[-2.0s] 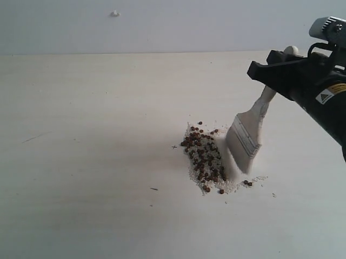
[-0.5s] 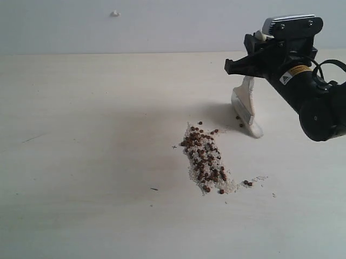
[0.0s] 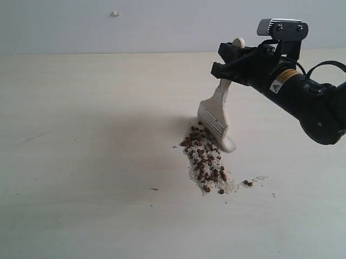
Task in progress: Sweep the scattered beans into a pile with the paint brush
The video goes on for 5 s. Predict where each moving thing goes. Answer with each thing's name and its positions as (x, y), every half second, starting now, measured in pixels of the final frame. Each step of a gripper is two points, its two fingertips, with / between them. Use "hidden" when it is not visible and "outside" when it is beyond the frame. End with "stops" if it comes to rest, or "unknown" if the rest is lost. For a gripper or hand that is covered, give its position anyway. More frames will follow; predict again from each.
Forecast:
wooden paint brush: (218, 106) (231, 106) (294, 119) (344, 163) (340, 166) (328, 159) (310, 156) (288, 157) (274, 149) (266, 134) (243, 82)
robot's right gripper: (218, 50)/(222, 50) (224, 40)/(228, 40) (328, 49)/(334, 50) outside outside outside (333, 85)/(339, 86) (324, 96)/(328, 99) (305, 100)/(309, 103) (304, 76)/(308, 79) outside

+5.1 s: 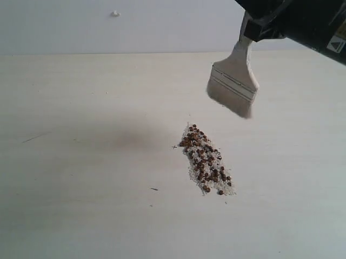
wooden paint brush: (237, 70) (218, 73) (192, 85) (202, 103) (205, 101) (199, 84) (191, 85) (192, 103) (195, 90) (203, 97) (213, 122)
robot's right gripper: outside (201, 18)/(202, 17) (169, 37)/(170, 36) (171, 56)/(172, 56) (172, 59)/(173, 59) (171, 31)/(172, 30) (162, 43)/(163, 42) (163, 56)/(164, 56) (163, 38)/(164, 38) (166, 32)/(167, 31) (183, 81)/(184, 77)

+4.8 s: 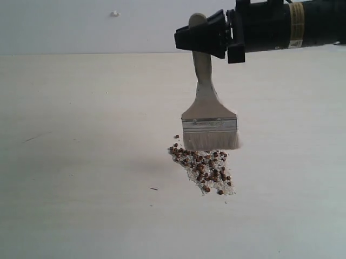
wooden paint brush: (208, 101) (219, 154) (218, 153) (213, 138) (216, 125) (251, 119) (285, 113) (282, 121) (253, 138) (240, 140) (230, 130)
brown beans and white grains: (205, 166) (205, 166) (204, 163) (203, 160) (202, 157) (202, 157) (202, 157) (202, 157) (202, 157) (200, 157) (199, 158)
robot's right gripper: (173, 40)/(174, 38) (186, 106)/(187, 102) (181, 108)/(182, 105) (176, 89)/(177, 86) (177, 58)/(179, 55) (227, 24)/(230, 23) (312, 31)/(317, 31) (305, 41)/(312, 41) (248, 71)/(255, 70) (242, 76)/(248, 76) (245, 66)/(251, 66)

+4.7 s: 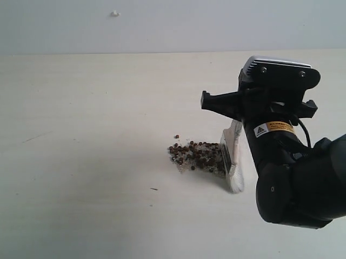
wooden paint brush: (235, 141) (226, 122) (202, 118) (179, 128) (189, 121) (195, 101) (193, 94) (190, 91) (190, 93) (190, 100) (201, 94)
robot's right gripper: (241, 76)/(247, 76) (254, 45)/(260, 45) (208, 46)/(214, 47) (196, 64)/(202, 65) (193, 47)/(199, 48) (199, 23)/(204, 24) (179, 0)/outside (168, 26)/(173, 26) (166, 36)/(171, 35) (166, 45)/(171, 45) (166, 39)/(170, 38)

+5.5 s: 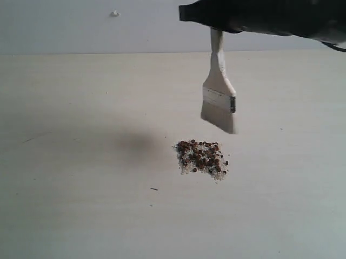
wooden paint brush: (218, 79) (265, 110) (269, 126) (269, 120) (265, 109) (260, 119) (246, 133) (238, 134) (232, 132) (231, 129) (235, 132)
robot's right gripper: (201, 10)/(207, 10) (292, 48)/(298, 49) (291, 58)/(297, 59) (299, 47)/(304, 48) (253, 31)/(259, 29) (215, 42)/(218, 38) (195, 80)/(196, 78) (191, 87)/(192, 85) (188, 83)/(189, 81) (187, 74)/(188, 72) (190, 77)/(191, 76)

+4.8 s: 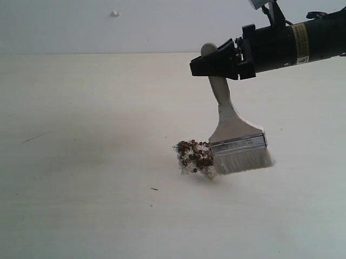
wooden paint brush: (234, 127) (237, 140) (222, 131) (254, 124) (264, 139) (263, 148) (263, 150) (258, 156) stops
robot's right gripper: (189, 70)/(190, 68) (189, 83)/(190, 82) (185, 72)/(186, 71) (225, 19)/(227, 20) (230, 83)/(232, 85) (239, 90)/(242, 92) (244, 88)/(253, 92) (252, 80)/(262, 85) outside outside outside

